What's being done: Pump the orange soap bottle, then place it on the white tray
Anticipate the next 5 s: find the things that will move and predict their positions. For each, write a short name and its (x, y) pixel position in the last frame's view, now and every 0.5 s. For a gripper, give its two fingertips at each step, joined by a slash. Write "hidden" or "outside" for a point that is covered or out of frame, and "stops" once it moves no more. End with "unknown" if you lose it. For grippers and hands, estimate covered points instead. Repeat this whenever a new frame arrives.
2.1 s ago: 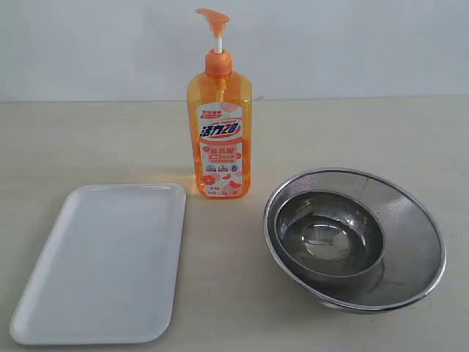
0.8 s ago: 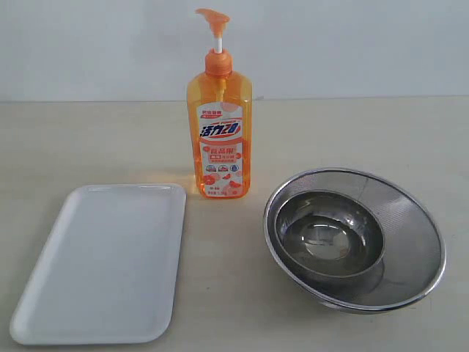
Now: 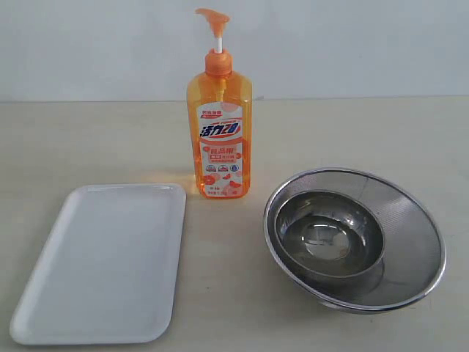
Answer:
robot's left gripper: outside outside outside outside outside outside (92, 62)/(94, 63) (109, 88)/(110, 90) (134, 95)/(135, 97) (136, 82)/(153, 104) (135, 75)/(153, 94)

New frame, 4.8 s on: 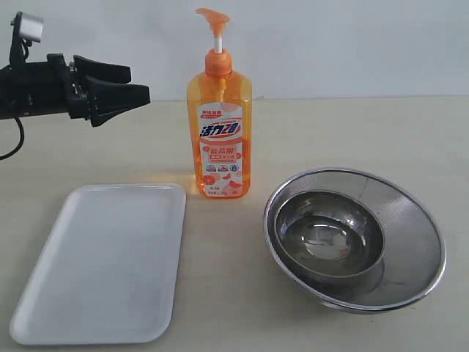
robot's left gripper: (136, 77)/(154, 97) (136, 77)/(154, 92) (154, 81)/(172, 101) (183, 99)/(201, 120) (195, 96)/(213, 119) (196, 96)/(213, 118) (206, 101)/(225, 125) (207, 101)/(227, 125) (212, 105)/(230, 128) (215, 100)/(232, 124) (226, 104)/(245, 130)

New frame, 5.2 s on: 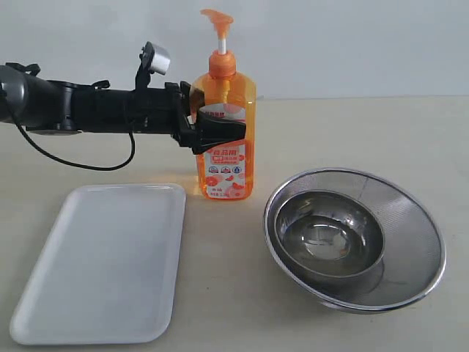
robot's left gripper: (228, 105)/(247, 131) (229, 105)/(247, 131) (230, 109)/(244, 127) (230, 109)/(244, 127) (227, 109)/(242, 124) (223, 104)/(240, 120) (220, 106)/(236, 123) (222, 109)/(237, 127) (224, 115)/(241, 134) (222, 117)/(241, 138) (228, 109)/(245, 130)

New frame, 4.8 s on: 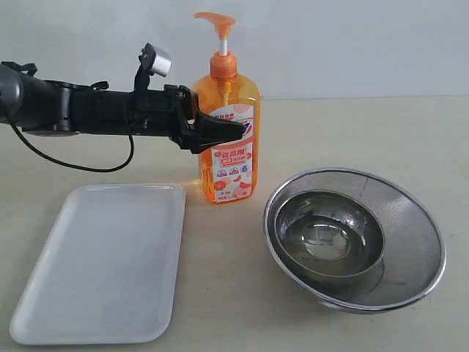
orange pump soap bottle: (226, 127) (229, 126) (235, 122) (229, 116) (213, 109) (185, 99) (145, 87) (156, 105) (186, 135) (202, 126) (218, 150)
robot's left gripper: (227, 112)/(244, 133) (237, 105)/(254, 127) (244, 110)/(259, 129) (229, 103)/(247, 124) (217, 86)/(237, 110) (192, 70)/(216, 94) (135, 62)/(173, 85) (150, 78)/(193, 94) (178, 119)/(218, 127) (192, 107)/(231, 117) (214, 143)/(249, 154)

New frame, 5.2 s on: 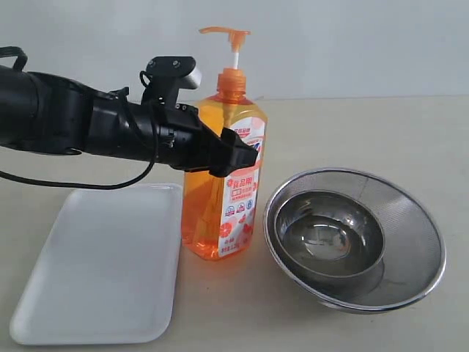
orange pump soap bottle: (224, 164) (222, 161) (221, 155) (228, 155) (230, 153) (231, 152) (229, 154) (218, 149) (209, 144) (218, 146) (212, 154)
robot's left gripper: (217, 145)/(252, 155) (216, 145)/(251, 155) (216, 132)/(251, 146) (223, 136)/(257, 149) (225, 135)/(259, 148) (226, 135)/(259, 148) (222, 139)/(256, 152) (210, 135)/(247, 147) (202, 129)/(239, 142) (211, 131)/(248, 140) (202, 140)/(239, 147)

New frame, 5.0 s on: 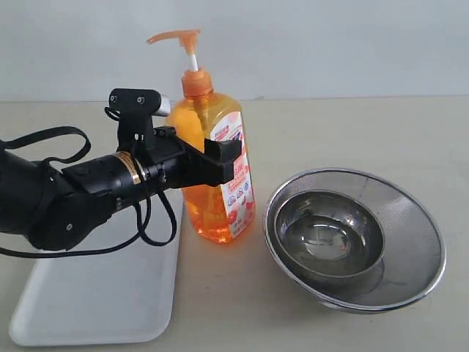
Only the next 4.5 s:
orange pump soap bottle: (212, 154) (215, 176) (199, 188) (197, 188) (201, 191) (202, 192) (202, 193) (209, 199) stops
robot's left gripper: (202, 140)/(239, 147) (204, 156)/(246, 171) (185, 172)/(231, 183) (182, 172)/(229, 182) (184, 172)/(231, 184) (176, 169)/(240, 186) (178, 166)/(245, 184) (180, 185)/(247, 214) (178, 188)/(244, 219) (149, 175)/(216, 209)

